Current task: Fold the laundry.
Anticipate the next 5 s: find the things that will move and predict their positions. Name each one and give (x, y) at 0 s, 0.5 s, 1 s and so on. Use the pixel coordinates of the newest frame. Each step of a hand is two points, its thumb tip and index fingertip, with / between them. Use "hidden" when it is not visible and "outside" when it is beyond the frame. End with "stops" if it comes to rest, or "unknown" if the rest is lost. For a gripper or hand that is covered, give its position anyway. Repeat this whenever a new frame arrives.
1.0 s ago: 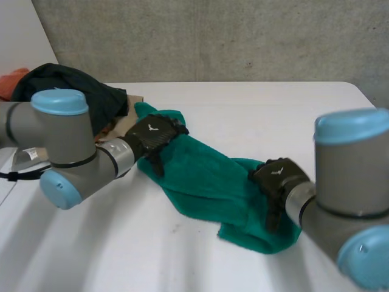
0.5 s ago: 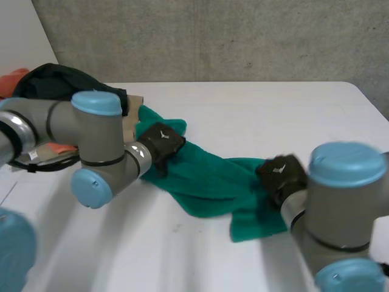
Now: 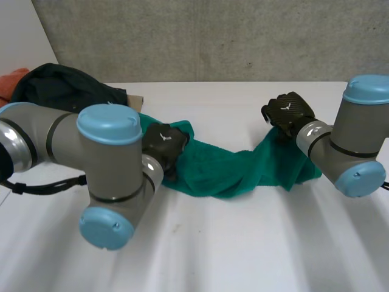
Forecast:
green towel: (226, 164) (224, 164) (223, 164) (227, 158) (229, 158) (233, 181) (228, 189) (226, 190) (237, 178) (272, 153) (237, 167)
left black-gloved robot hand: (172, 178)/(182, 159) (139, 163)/(156, 118) (140, 182)/(158, 136) (145, 180)/(162, 135) (164, 190)/(180, 153) (174, 194)/(185, 172) (153, 191)/(169, 145) (132, 226)/(154, 172) (138, 224)/(157, 172) (154, 200)/(163, 178) (122, 173)/(130, 160)
right black-gloved robot hand: (282, 139)/(269, 124) (309, 191)/(289, 145) (293, 174)/(279, 156) (290, 128)/(281, 117) (289, 115)/(280, 106) (302, 149)/(293, 143) (305, 178)/(284, 145) (273, 172)/(256, 154) (291, 102)/(279, 86) outside (341, 159)/(328, 145)

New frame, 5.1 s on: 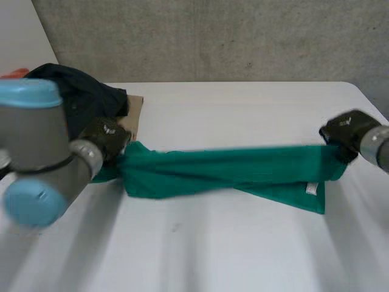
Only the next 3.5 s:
green towel: (226, 172) (212, 93) (209, 121) (217, 151) (216, 152) (216, 152) (216, 152) (223, 191)
left black-gloved robot hand: (113, 167)/(122, 155) (111, 104)/(118, 90) (110, 162)/(116, 145) (107, 195)/(114, 175) (99, 203)/(109, 182) (99, 193)/(106, 177) (97, 187)/(104, 174) (78, 256)/(91, 241)
right black-gloved robot hand: (341, 159)/(328, 145) (356, 82)/(348, 68) (344, 144)/(335, 131) (340, 175)/(330, 161) (339, 177)/(329, 163) (339, 180)/(328, 165) (341, 179)/(330, 165) (371, 218)/(358, 209)

